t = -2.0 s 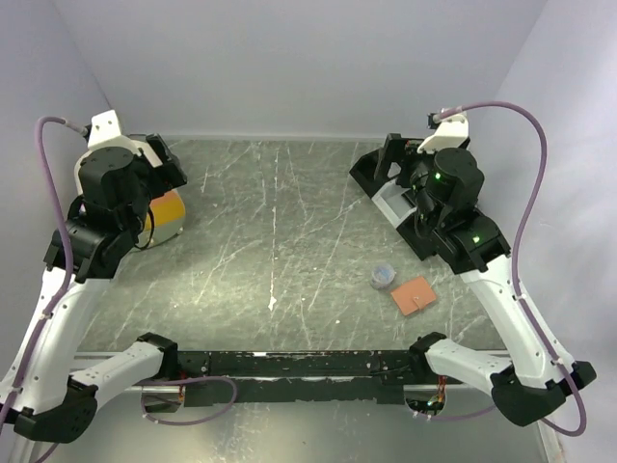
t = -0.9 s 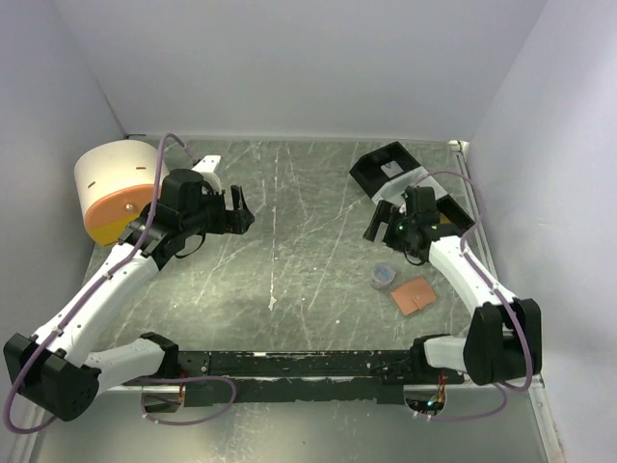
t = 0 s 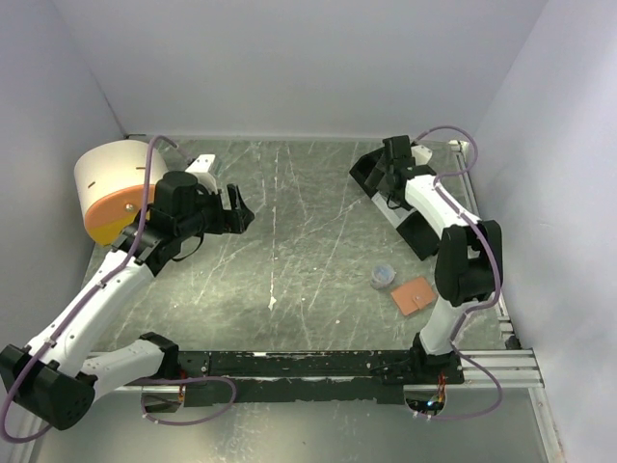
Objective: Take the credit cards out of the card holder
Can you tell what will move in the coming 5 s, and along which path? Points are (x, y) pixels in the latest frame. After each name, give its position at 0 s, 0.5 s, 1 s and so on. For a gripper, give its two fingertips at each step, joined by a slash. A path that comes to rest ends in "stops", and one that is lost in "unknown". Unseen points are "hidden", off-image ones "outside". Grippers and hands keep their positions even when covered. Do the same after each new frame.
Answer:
black and white three-compartment tray: (412, 200) (412, 200) (412, 200) (411, 200) (404, 201) (375, 208) (346, 215) (320, 223) (315, 227) stops
robot's left gripper: (225, 214)/(254, 216) (216, 212)/(245, 213) (211, 215)/(240, 216) (208, 215)/(238, 215) (207, 216)/(237, 216) (204, 216)/(235, 216) (204, 217)/(234, 216) (204, 218)/(235, 217) (210, 219)/(241, 219) (226, 224)/(255, 225) (229, 227)/(257, 228)
robot's right gripper: (375, 187)/(401, 203) (378, 181)/(397, 194) (373, 183)/(389, 194) (367, 187)/(383, 196) (365, 183)/(381, 192) (339, 195)/(357, 199) (302, 223)/(321, 221) (278, 247)/(296, 239) (276, 241)/(298, 229) (371, 211)/(400, 222) (357, 219)/(383, 233)

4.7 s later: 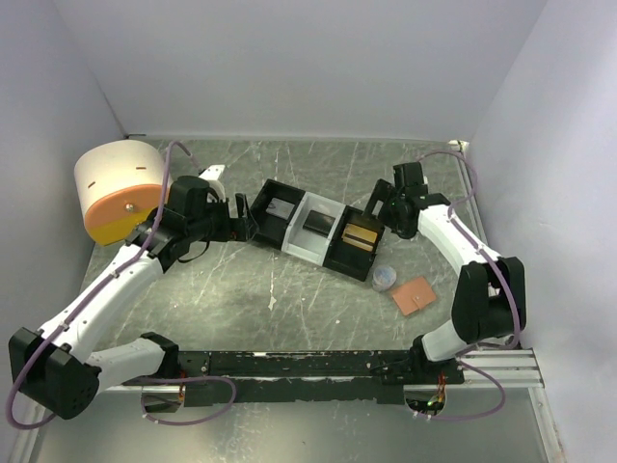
black and white three-compartment tray: (314, 230) (311, 228) (309, 226) (308, 225) (308, 224) stops
small clear plastic cup: (383, 279) (383, 279) (383, 279) (383, 279) (383, 279) (383, 279) (383, 279) hidden hidden hidden (408, 250)
robot's left gripper: (230, 227)/(258, 228) (228, 226)/(257, 228) (228, 226)/(256, 228) (228, 228)/(257, 230) (257, 233)/(282, 235) (279, 237)/(302, 239) (280, 237)/(303, 238) (267, 219)/(291, 223) (254, 217)/(280, 221) (252, 218)/(279, 222) (249, 219)/(276, 223)
robot's right gripper: (365, 217)/(392, 230) (354, 220)/(379, 235) (352, 213)/(376, 228) (349, 214)/(372, 230) (346, 206)/(368, 221) (341, 200)/(364, 213) (345, 196)/(370, 208) (355, 231)/(381, 243) (344, 275)/(374, 286) (382, 253)/(410, 268) (406, 236)/(434, 255)

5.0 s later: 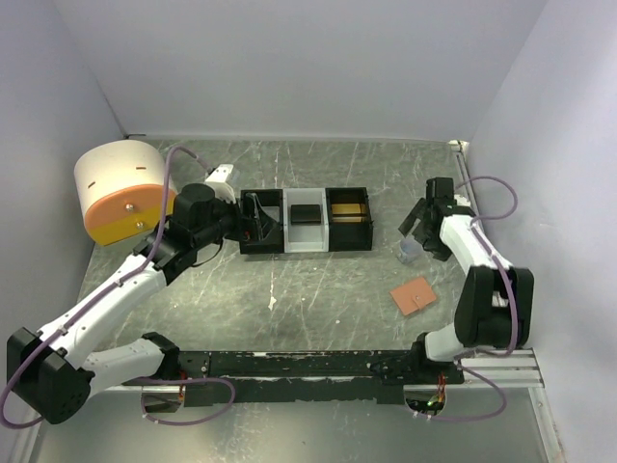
tan leather card holder: (414, 295) (395, 294) (376, 293) (331, 302) (293, 308) stops
robot's left gripper: (248, 219)/(275, 223) (245, 217)/(272, 221) (244, 217)/(271, 221) (242, 228)/(269, 230) (225, 247)/(252, 243) (239, 261)/(263, 257) (235, 290)/(255, 283) (236, 292)/(256, 284) (238, 291)/(256, 284) (242, 293)/(260, 286) (255, 304)/(272, 299)
robot's right gripper: (408, 236)/(435, 256) (415, 277)/(434, 301) (376, 283)/(397, 299) (323, 297)/(349, 301) (280, 301)/(311, 293) (294, 300)/(316, 296) (294, 297)/(307, 295) (289, 301)/(298, 298) (296, 300)/(306, 297) (298, 305)/(311, 301) (300, 304)/(304, 303)

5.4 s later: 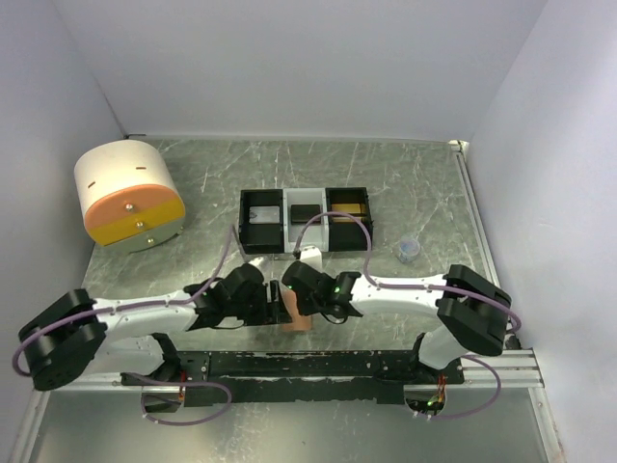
tan leather card holder: (296, 312) (296, 313) (297, 313) (297, 313) (298, 312) (301, 312) (300, 312) (299, 312) (295, 312) (283, 310) (274, 308)
robot's left gripper: (272, 321)/(291, 319) (281, 316)/(291, 315) (282, 316)/(291, 314) (281, 318)/(289, 316) (281, 318)/(289, 316) (285, 317)/(292, 315) (284, 317)/(292, 315) (281, 318)/(290, 317) (269, 318)/(288, 314) (251, 308)/(275, 301) (237, 309)/(261, 300)
robot's right gripper: (298, 305)/(302, 305) (302, 308)/(304, 307) (302, 309)/(310, 307) (292, 313)/(308, 308) (300, 310)/(308, 308) (311, 305)/(316, 304) (323, 306)/(331, 305) (319, 306)/(323, 306) (315, 304)/(316, 304) (291, 301)/(292, 301) (283, 297)/(284, 297)

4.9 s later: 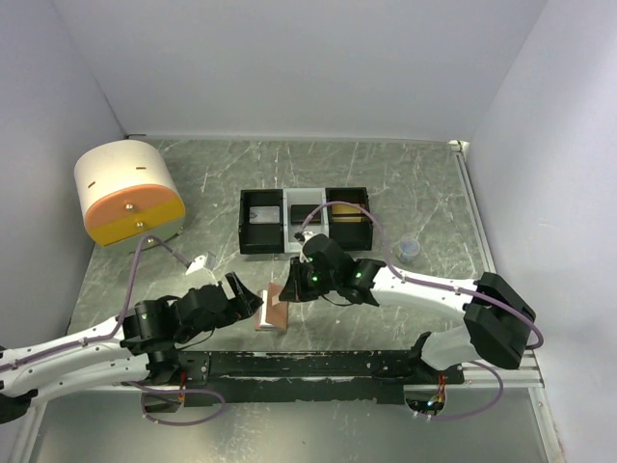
tan leather card holder: (273, 308) (285, 307) (293, 307) (294, 308) (294, 307) (294, 307) (293, 307) (293, 308) (297, 308) stops
robot's left gripper: (237, 308)/(261, 299) (255, 309)/(280, 305) (267, 311)/(292, 308) (268, 309)/(292, 307) (268, 310)/(293, 306) (265, 307)/(292, 304) (269, 307)/(293, 305) (286, 304)/(304, 304) (301, 309)/(323, 310) (310, 308)/(331, 310) (309, 309)/(329, 310)
robot's right gripper: (281, 297)/(282, 297) (317, 297)/(319, 297) (328, 307)/(329, 307) (328, 308)/(330, 308) (329, 306)/(330, 307) (329, 304)/(331, 305) (329, 304)/(330, 304) (328, 304)/(330, 304) (330, 305)/(337, 306) (326, 293)/(340, 294) (322, 288)/(327, 288)

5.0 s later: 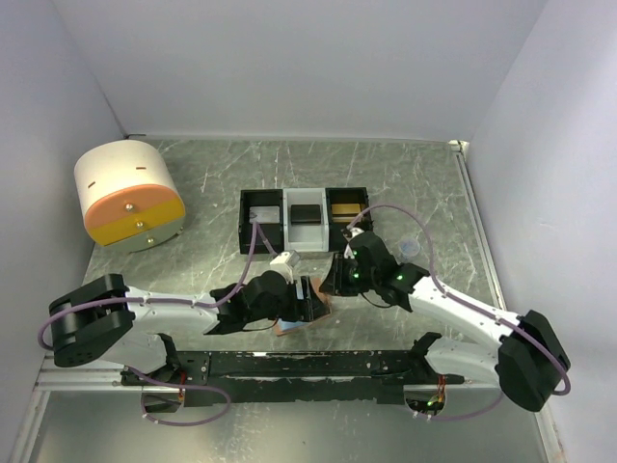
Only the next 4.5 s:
robot's left gripper: (309, 309)/(329, 310) (306, 306)/(326, 307) (277, 315)/(302, 313) (275, 317)/(301, 316) (275, 314)/(301, 313) (274, 311)/(302, 309) (274, 312)/(301, 310) (279, 313)/(304, 311) (298, 307)/(321, 307) (305, 310)/(326, 310)
robot's right gripper: (321, 289)/(326, 289) (324, 304)/(328, 304) (323, 306)/(327, 307) (323, 306)/(327, 307) (322, 306)/(326, 307) (322, 306)/(326, 307) (322, 307)/(326, 307) (322, 307)/(326, 307) (322, 307)/(326, 307) (326, 300)/(333, 301)

